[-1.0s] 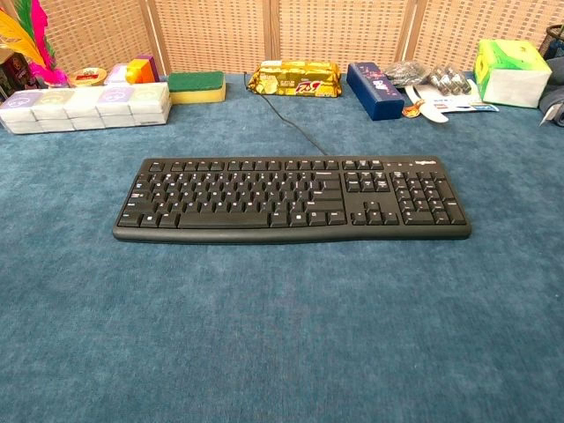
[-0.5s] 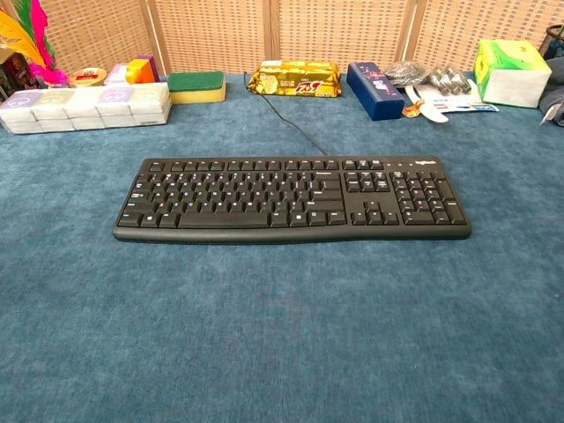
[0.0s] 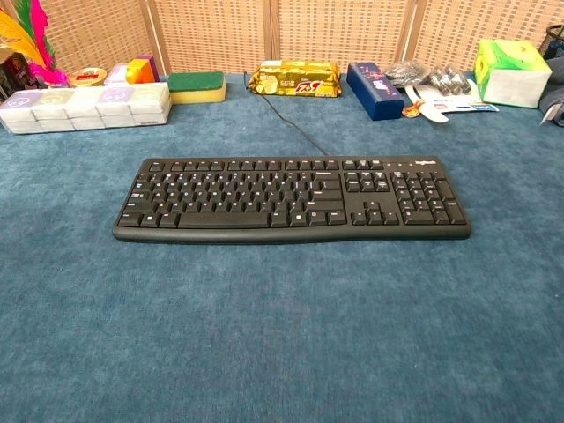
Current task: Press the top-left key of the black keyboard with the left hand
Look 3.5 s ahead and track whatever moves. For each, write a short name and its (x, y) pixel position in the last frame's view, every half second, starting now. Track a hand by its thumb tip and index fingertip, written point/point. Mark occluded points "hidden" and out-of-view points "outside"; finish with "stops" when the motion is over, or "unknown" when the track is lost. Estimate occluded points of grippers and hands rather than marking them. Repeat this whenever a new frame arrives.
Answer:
left robot hand: outside (42, 133)/(45, 132) (144, 137)/(137, 131) (180, 152)/(170, 149) (169, 158)/(159, 156) (166, 161)/(157, 160) (123, 73)/(122, 70) outside

